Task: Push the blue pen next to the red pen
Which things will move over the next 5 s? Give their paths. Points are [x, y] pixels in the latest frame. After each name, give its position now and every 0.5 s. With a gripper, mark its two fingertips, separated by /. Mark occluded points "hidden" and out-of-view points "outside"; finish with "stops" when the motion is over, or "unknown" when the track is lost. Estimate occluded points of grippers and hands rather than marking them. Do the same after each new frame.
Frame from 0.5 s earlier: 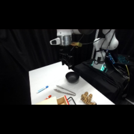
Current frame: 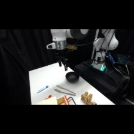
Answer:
blue pen: [43, 89] [43, 89] [43, 89] [43, 89] [43, 89] [43, 89] [43, 89] [43, 90] [45, 93] [46, 96] [47, 97]
black robot gripper: [60, 66]/[66, 70] [53, 68]/[58, 72] [46, 70]/[50, 74] [42, 74]/[44, 78] [41, 80]/[42, 82] [42, 83]/[42, 84] [42, 85]/[43, 86] [43, 88]/[43, 88] [43, 91]/[44, 92] [44, 95]/[45, 96] [47, 93]/[48, 94]

